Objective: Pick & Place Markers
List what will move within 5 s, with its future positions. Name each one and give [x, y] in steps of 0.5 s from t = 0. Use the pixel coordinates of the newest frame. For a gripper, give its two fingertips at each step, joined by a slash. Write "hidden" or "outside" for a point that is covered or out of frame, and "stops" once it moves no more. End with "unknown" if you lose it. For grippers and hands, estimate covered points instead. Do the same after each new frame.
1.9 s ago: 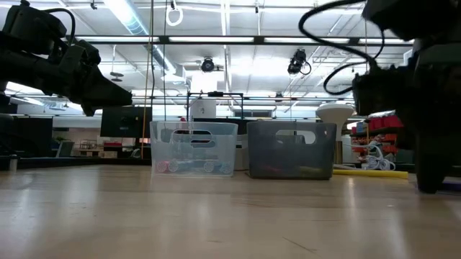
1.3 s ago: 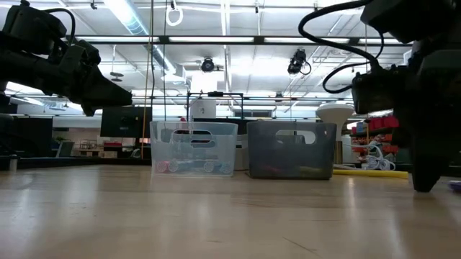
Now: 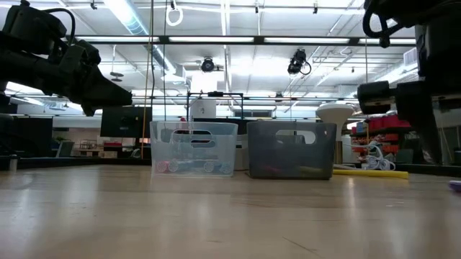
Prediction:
purple marker: [458, 186] [457, 186] [457, 186] [449, 175] [416, 138] [360, 94] [324, 95] [286, 100] [250, 113] hidden hidden
robot's right gripper: outside/[444, 164] outside/[443, 177] outside/[441, 192] outside [423, 137]/[416, 138] [346, 75]/[346, 77] [323, 83]/[326, 85] [280, 99]/[283, 100] [249, 111]/[251, 112] [241, 126]/[243, 127] [238, 155]/[240, 155]

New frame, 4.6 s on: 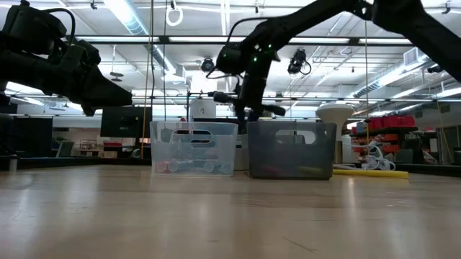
robot's right gripper: [240, 135]/[242, 135] [238, 155]/[240, 155] [232, 150]/[241, 151] [232, 145]/[246, 147] [260, 123]/[271, 124] [294, 121]/[297, 121] [334, 132]/[334, 132] [366, 150]/[366, 150] [410, 168]/[410, 168] [404, 178]/[404, 178] [393, 173]/[393, 173]

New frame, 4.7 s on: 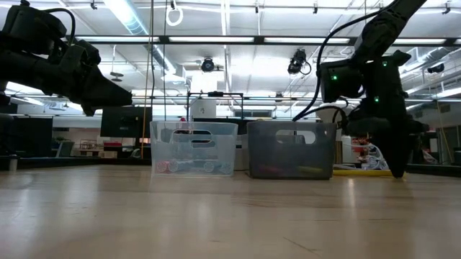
yellow marker: [368, 173] [371, 173] [373, 173] [374, 173] [374, 173] [375, 173] [375, 173] [375, 171] [369, 160] [351, 138] [327, 130]
robot's right gripper: [398, 176]/[398, 176] [389, 172]/[389, 172] [372, 171]/[372, 171] [355, 148]/[359, 148] [356, 147]/[370, 149] [361, 162]/[374, 163] [368, 175]/[381, 176] [378, 180]/[379, 180] [366, 162]/[367, 162] [349, 136]/[350, 136] [335, 126]/[336, 126]

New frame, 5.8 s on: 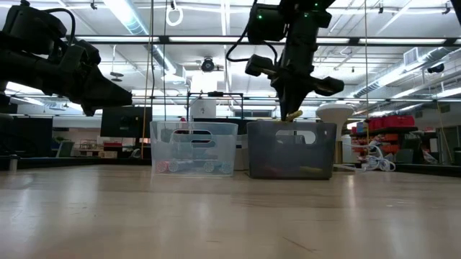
yellow marker: [290, 118] [285, 143] [283, 160] [284, 169] stops
robot's right gripper: [285, 120]/[287, 120] [285, 147]/[286, 147] [275, 154]/[284, 156] [272, 146]/[287, 150] [272, 118]/[284, 123] [291, 105]/[303, 110] [367, 108]/[380, 113] outside outside outside outside

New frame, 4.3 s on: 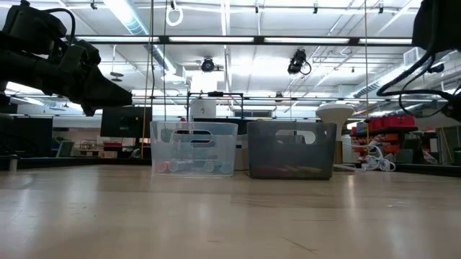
pink marker: hidden hidden hidden hidden hidden hidden [416, 164] [415, 160] [444, 187] [456, 198] [457, 199]
robot's right gripper: outside outside outside outside outside outside [442, 169]/[440, 170] [420, 155]/[416, 156] [411, 149]/[409, 150] [443, 144]/[433, 146] outside/[439, 149]

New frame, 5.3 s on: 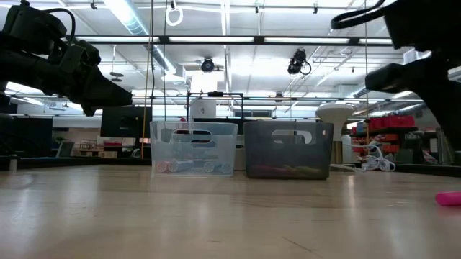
pink marker: [457, 199] [457, 199] [457, 199] [460, 201] hidden [339, 89] [309, 94] [269, 107] [271, 134] [276, 153] [277, 167]
robot's right gripper: outside outside outside outside outside [391, 102]/[388, 102] [294, 90]/[292, 90] [267, 108]/[266, 108] [272, 139]/[271, 139] [285, 149]/[278, 149] [288, 147]/[270, 146]

